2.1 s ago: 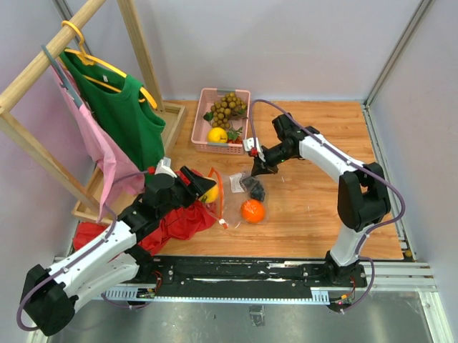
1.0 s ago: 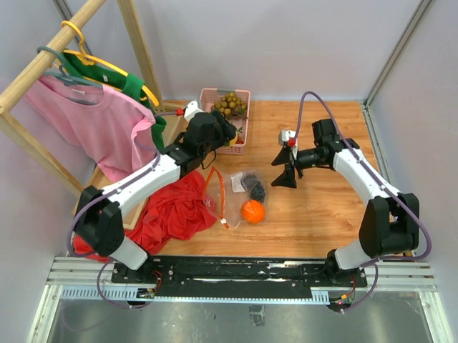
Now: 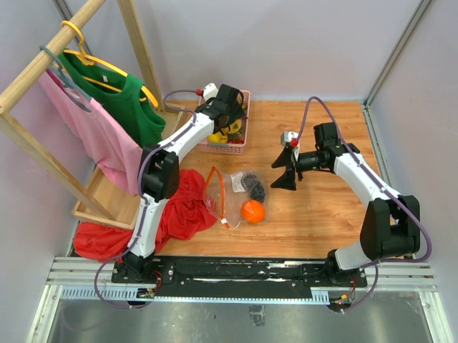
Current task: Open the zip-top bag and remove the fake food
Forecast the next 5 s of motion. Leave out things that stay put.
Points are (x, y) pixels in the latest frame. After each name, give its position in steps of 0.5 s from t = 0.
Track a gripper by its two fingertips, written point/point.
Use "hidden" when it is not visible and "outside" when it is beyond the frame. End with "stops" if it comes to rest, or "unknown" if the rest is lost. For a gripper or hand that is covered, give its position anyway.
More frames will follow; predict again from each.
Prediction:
fake orange: (253, 211) (253, 211) (253, 211) (253, 211) (253, 211) (253, 211) (253, 211) (252, 211) (250, 211) (247, 206) (245, 204)
dark fake grapes: (253, 187) (253, 187) (253, 187) (253, 187) (253, 187) (253, 187) (253, 187) (252, 187) (248, 187) (242, 184) (239, 183)
robot's left gripper: (219, 126)/(237, 114) (221, 119)/(241, 107) (242, 117)/(261, 114) (233, 136)/(248, 138) (227, 162)/(232, 162) (215, 183)/(217, 183) (215, 192)/(216, 192) (218, 207)/(219, 207) (219, 218)/(220, 218) stops
robot's right gripper: (271, 185)/(272, 167) (271, 185)/(271, 167) (271, 190)/(270, 171) (276, 200)/(272, 179) (278, 208)/(272, 186) (276, 212)/(270, 191) (274, 215)/(269, 195) (268, 216)/(264, 198) (263, 218)/(260, 202) (258, 202)/(258, 201) (263, 208)/(261, 196)

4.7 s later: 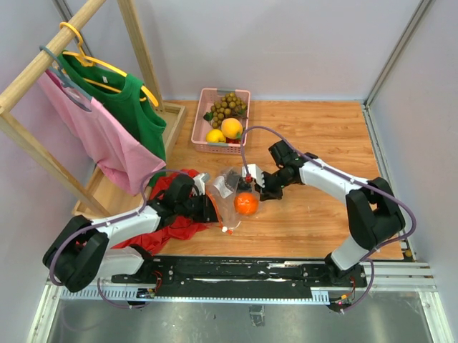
clear zip-top bag: (231, 199) (230, 199) (230, 199) (228, 199) (232, 197) (237, 195) (243, 200) (245, 203) stops
fake orange: (245, 204) (245, 204) (244, 204) (243, 204) (248, 203) (254, 200) (262, 204) (266, 207) (266, 207) (265, 207) (260, 209)
dark fake grapes: (240, 183) (239, 184) (238, 184) (236, 183) (239, 182) (244, 180) (251, 183) (254, 185) stops
robot's left gripper: (222, 219)/(223, 219) (221, 217)/(222, 217) (214, 221)/(220, 220) (204, 222)/(216, 221) (213, 209)/(224, 202) (226, 201)/(227, 201) (232, 206)/(232, 206) (223, 214)/(232, 212) (207, 212)/(219, 213) (218, 211)/(223, 211) (226, 215)/(232, 215)
robot's right gripper: (261, 200)/(261, 199) (264, 213)/(262, 198) (257, 207)/(256, 200) (256, 203)/(256, 202) (256, 205)/(256, 204) (266, 196)/(265, 195) (282, 195)/(282, 194) (277, 206)/(274, 191) (275, 210)/(269, 194) (276, 212)/(269, 195) (273, 212)/(266, 199)

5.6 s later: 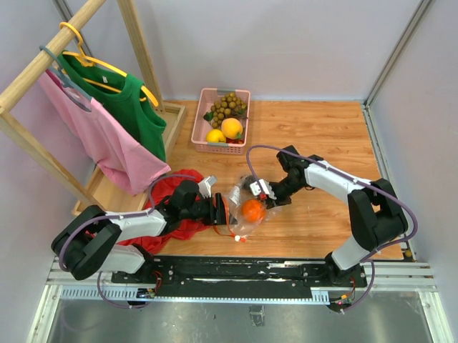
fake orange: (253, 211) (251, 211) (250, 211) (246, 212) (245, 212) (239, 213) stops
dark fake grapes: (253, 188) (253, 188) (253, 189) (252, 192) (252, 193) (252, 194) stops
robot's left gripper: (230, 223)/(237, 222) (231, 218)/(238, 217) (236, 211)/(243, 215) (232, 210)/(241, 219) (236, 209)/(244, 222) (234, 201)/(247, 221) (236, 200)/(250, 219) (238, 204)/(248, 218) stops
robot's right gripper: (267, 208)/(266, 206) (266, 213)/(263, 205) (263, 215)/(258, 203) (258, 211)/(257, 207) (257, 210)/(256, 208) (254, 212)/(253, 211) (254, 212)/(254, 211) (255, 212)/(255, 211) (260, 218)/(259, 217) (259, 217)/(259, 216) (258, 213)/(257, 212)

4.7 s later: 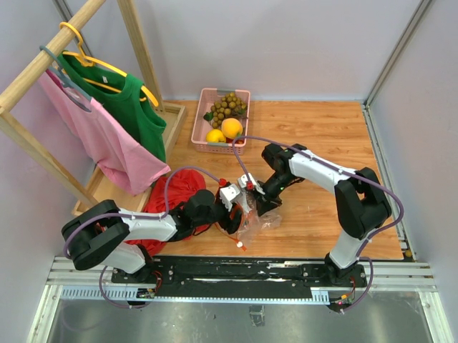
robot's right gripper: (258, 215)/(258, 214) (259, 214)/(259, 213) (261, 214)/(261, 212) (264, 223)/(258, 211) (259, 219)/(255, 209) (258, 217)/(257, 214) stops

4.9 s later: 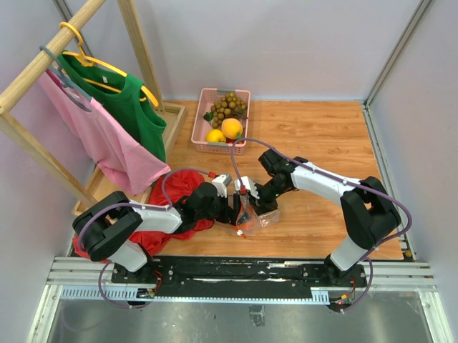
fake orange: (243, 218) (243, 218) (240, 217) (240, 217) (239, 217) (240, 214) (243, 211) stops
dark fake grapes: (251, 197) (251, 197) (251, 197) (251, 197) (250, 196) (252, 195) (256, 193) (260, 192) stops
robot's left gripper: (236, 214)/(251, 218) (233, 211)/(246, 214) (224, 210)/(240, 216) (221, 207)/(235, 223) (223, 207)/(233, 227) (232, 201)/(241, 221) (240, 199)/(249, 217) (242, 198)/(251, 215) (242, 200)/(253, 219) (242, 200)/(255, 218) (244, 203)/(254, 217)
robot's right gripper: (255, 215)/(254, 214) (256, 215)/(255, 214) (255, 216)/(254, 214) (255, 219)/(253, 213) (252, 214)/(251, 211) (253, 212)/(252, 210) (257, 213)/(257, 211) (259, 207)/(259, 203) (258, 195)/(258, 192) (254, 202)/(255, 200) (255, 203)/(255, 201)

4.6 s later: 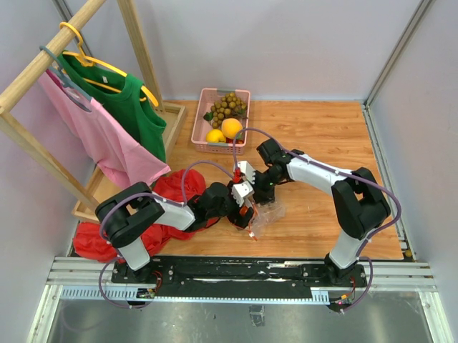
clear zip-top bag: (258, 209) (257, 208) (255, 208) (252, 209) (250, 209) (248, 209) stops
fake orange: (246, 209) (243, 208) (240, 208) (233, 210) (228, 215) (226, 207) (233, 172) (234, 147) (226, 138) (218, 130) (211, 125)
robot's left gripper: (243, 200)/(255, 219) (243, 203)/(254, 217) (238, 199)/(251, 211) (231, 202)/(244, 208) (228, 214)/(240, 215) (225, 217)/(236, 217) (230, 175)/(243, 177) (229, 136)/(246, 137) (213, 124)/(232, 123) (206, 117)/(225, 114) (200, 115)/(221, 111)
robot's right gripper: (254, 203)/(254, 201) (255, 202)/(256, 200) (257, 207)/(257, 202) (260, 212)/(258, 202) (264, 220)/(259, 206) (267, 216)/(263, 202) (269, 213)/(265, 199) stops

